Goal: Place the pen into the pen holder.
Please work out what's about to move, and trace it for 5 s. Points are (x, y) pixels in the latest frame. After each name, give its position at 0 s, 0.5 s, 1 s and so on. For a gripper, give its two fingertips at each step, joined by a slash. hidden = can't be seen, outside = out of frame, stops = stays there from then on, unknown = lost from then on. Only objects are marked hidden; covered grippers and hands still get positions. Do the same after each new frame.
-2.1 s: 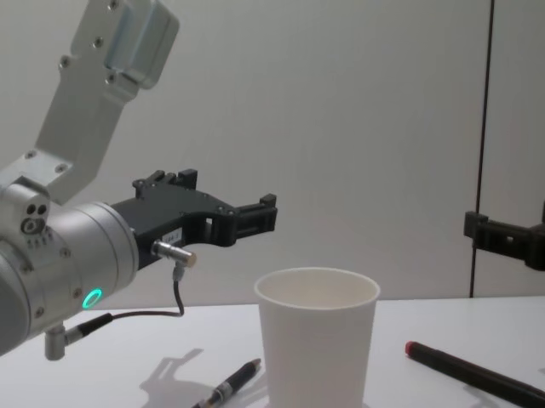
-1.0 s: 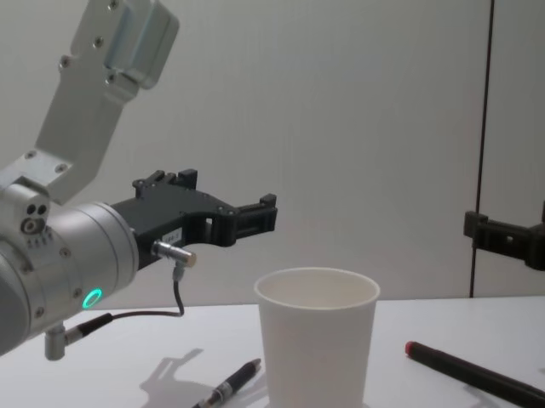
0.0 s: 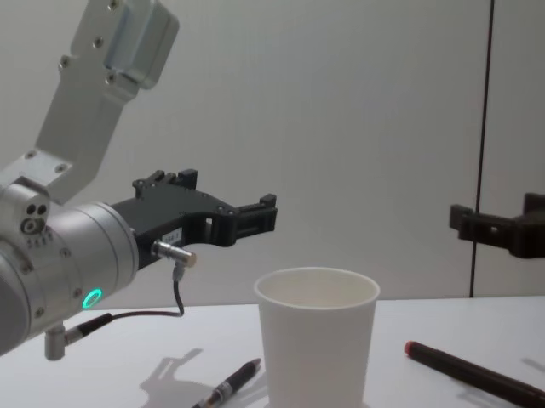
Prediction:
right gripper: (455, 217)/(528, 205) (425, 227)/(482, 214) (402, 238)/(445, 223) (405, 256)/(448, 236) (409, 279)/(459, 256) (404, 303)/(454, 280) (398, 327)/(449, 304) (394, 346)/(443, 323) (393, 361)/(439, 337) (398, 363)/(432, 344) (406, 360)/(424, 349)

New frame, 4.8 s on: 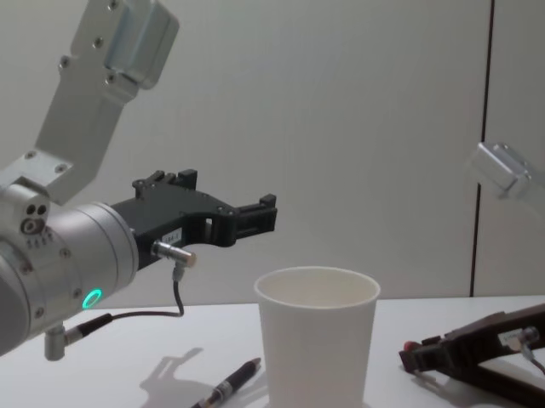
black marker with red ends: (485, 379) (483, 380) (483, 380) (483, 380) (478, 372) (463, 309) (448, 246) (427, 148) (393, 47) (361, 7) (338, 51)
right gripper: (404, 361)/(425, 349) (410, 359)/(423, 349) (410, 359)/(423, 349) (410, 359)/(423, 349) (406, 349)/(418, 341) (392, 281)/(405, 273) (377, 212)/(391, 205) (361, 106)/(376, 99) (333, 18)/(350, 16) (305, 0)/(324, 0) (279, 0)/(299, 0)

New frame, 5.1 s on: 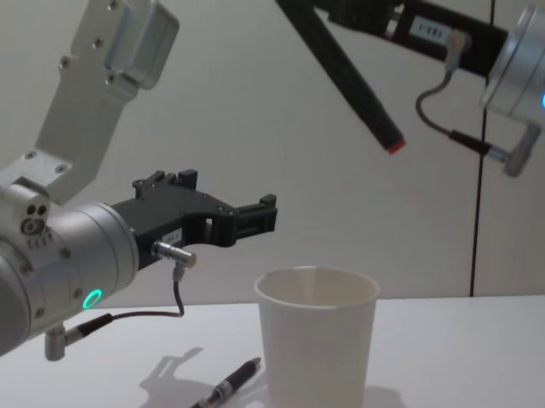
black marker with red ends: (334, 63) (324, 78) (304, 99) (293, 136) (286, 156) (292, 234) (299, 312) (298, 325) stops
white paper cup: (317, 344) (317, 344) (317, 344) (317, 344) (317, 344) (320, 349) (323, 353) stops
right gripper: (274, 0)/(294, 0) (254, 6)/(274, 0) (239, 35)/(260, 25) (228, 76)/(248, 65) (221, 96)/(242, 85) (207, 106)/(243, 90) (192, 117)/(243, 94) (199, 107)/(265, 78) (281, 89)/(346, 58) (388, 97)/(452, 69) (474, 115)/(540, 87)

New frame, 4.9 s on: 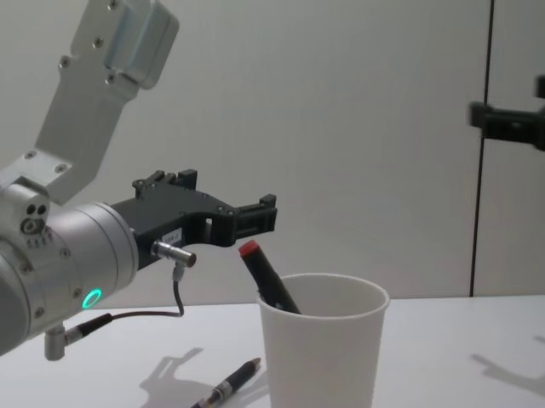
left gripper: (190, 178)/(270, 205) (190, 178)/(270, 205) (190, 178)/(270, 205) (190, 178)/(270, 205) (190, 178)/(270, 205) (190, 178)/(270, 205) (190, 178)/(270, 205) (195, 176)/(272, 202) (184, 184)/(256, 206) (168, 211)/(243, 227) (171, 241)/(251, 259)
right gripper: (474, 115)/(540, 87) outside outside (480, 221)/(543, 210) (471, 223)/(543, 212) stops

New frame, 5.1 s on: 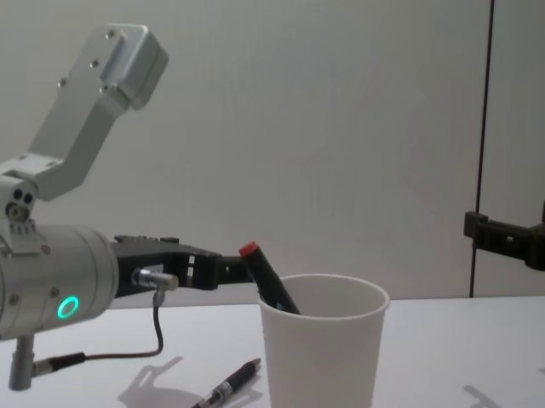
black marker with red ends: (296, 325) (296, 325) (303, 327) (309, 329) (309, 329) (313, 330) (316, 330) stops
black ballpoint pen: (217, 395) (217, 395) (217, 395) (217, 395) (217, 395) (217, 395) (217, 395) (217, 395) (224, 398) (235, 401) (235, 402)
white paper cup: (323, 354) (323, 354) (330, 356) (337, 359) (337, 359) (341, 359) (344, 360) stops
left gripper: (172, 247)/(253, 266) (175, 273)/(257, 293) (184, 299)/(267, 320) (192, 325)/(278, 348) (187, 347)/(274, 370) (191, 364)/(278, 388) (193, 378)/(282, 402) (198, 386)/(279, 406) (212, 391)/(264, 406) (224, 395)/(250, 404) (225, 396)/(248, 403)

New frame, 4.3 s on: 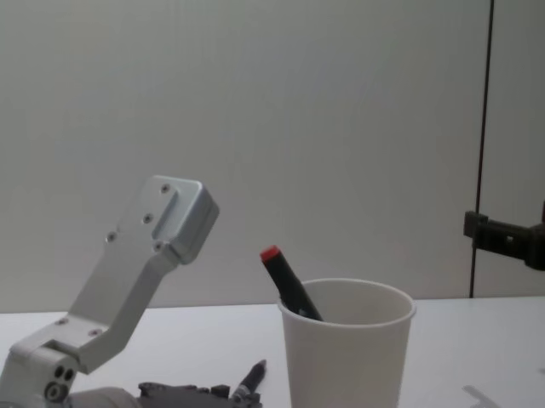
black ballpoint pen: (235, 401) (235, 402) (236, 402) (236, 403) (236, 401) (236, 400) (238, 394) (220, 365) (180, 290) (157, 171) (167, 137)
left gripper: (223, 395)/(251, 404) (225, 396)/(249, 403) (226, 396)/(247, 403) (227, 396)/(245, 403) (228, 395)/(246, 401) (229, 393)/(246, 400) (231, 387)/(248, 394) (212, 358)/(230, 364) (173, 280)/(191, 286) (153, 158)/(171, 163) (163, 123)/(183, 128)
right gripper: (469, 224)/(543, 212) (469, 224)/(543, 212) (469, 224)/(543, 212) (469, 224)/(543, 212) (469, 224)/(543, 212) (469, 224)/(543, 212) (469, 224)/(543, 212) (469, 224)/(543, 212) (469, 224)/(543, 212) (469, 224)/(543, 212) (457, 203)/(533, 196)

